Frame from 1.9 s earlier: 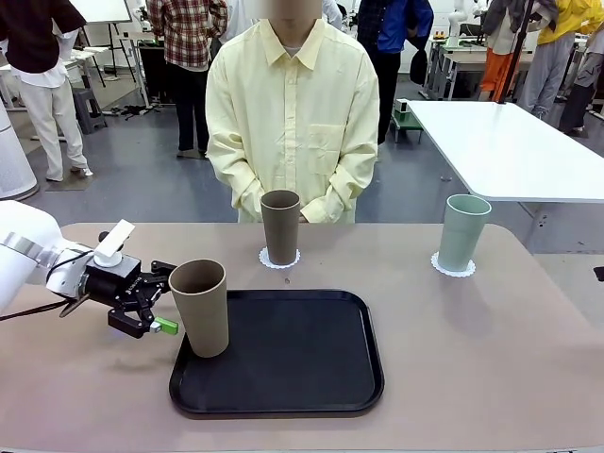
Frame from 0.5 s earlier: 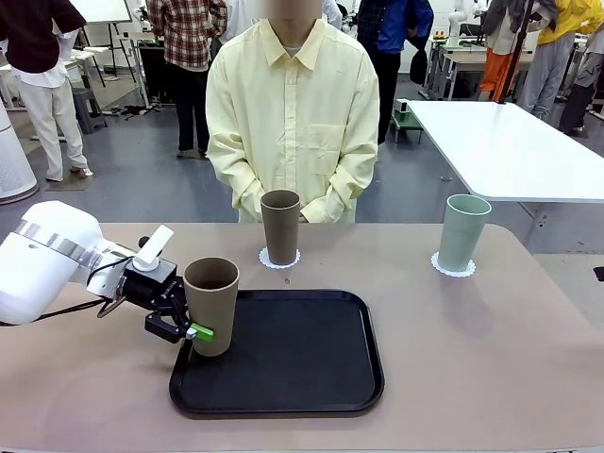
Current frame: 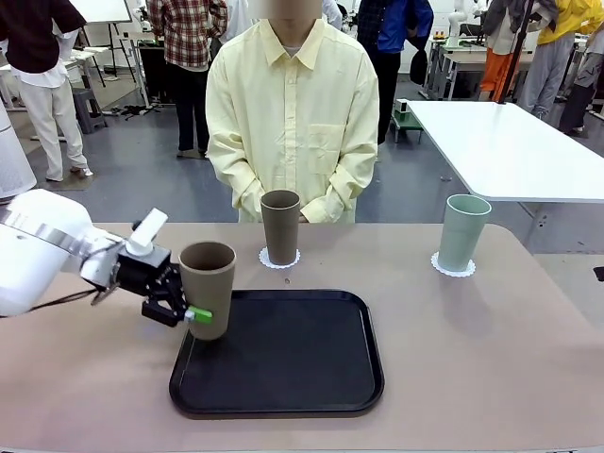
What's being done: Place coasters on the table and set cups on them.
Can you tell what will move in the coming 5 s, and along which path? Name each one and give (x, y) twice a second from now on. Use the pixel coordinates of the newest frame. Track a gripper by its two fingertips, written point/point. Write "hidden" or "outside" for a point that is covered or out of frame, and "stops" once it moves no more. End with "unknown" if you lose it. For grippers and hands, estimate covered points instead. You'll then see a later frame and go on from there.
brown plastic cup: (208, 289) (169, 205) (157, 193) (125, 180) (79, 165) (71, 170) (74, 176) (81, 195) (89, 213) (97, 226) (102, 235)
robot's left gripper: (216, 326)/(233, 294) (182, 234)/(196, 211) (175, 224)/(189, 202) (134, 202)/(147, 181) (93, 189)/(104, 168) (87, 194)/(98, 173) (87, 194)/(99, 173) (92, 220)/(110, 196) (99, 234)/(115, 211) (106, 250)/(123, 228) (110, 260)/(127, 239)

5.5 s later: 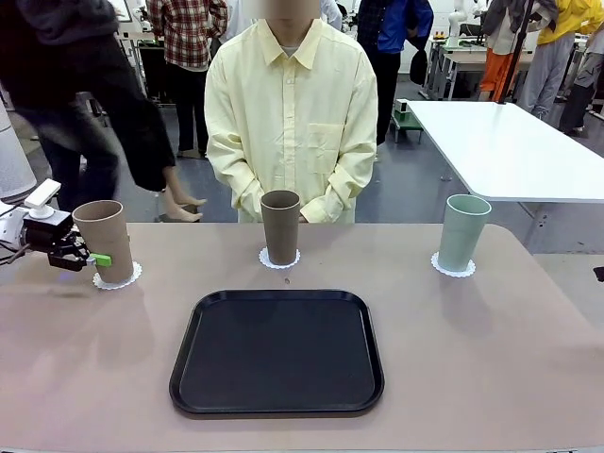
robot's left gripper: (112, 262)/(130, 241) (113, 266)/(130, 244) (108, 270)/(128, 246) (105, 278)/(124, 255) (97, 278)/(115, 254) (62, 261)/(82, 237) (34, 229)/(52, 204) outside/(7, 209) outside/(2, 215) outside/(4, 215) outside

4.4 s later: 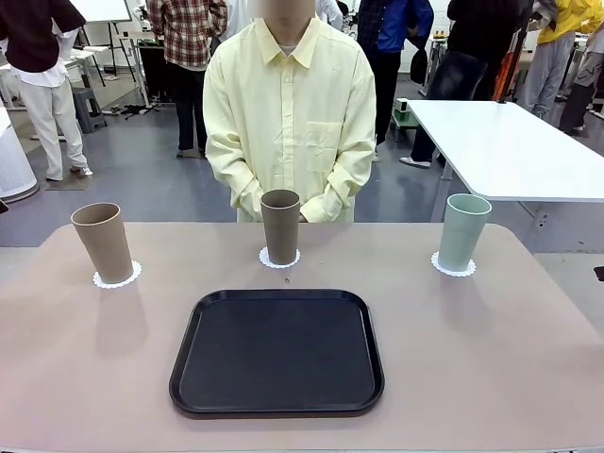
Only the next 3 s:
robot's left gripper: outside/(4, 215) outside/(3, 220) outside outside outside outside outside

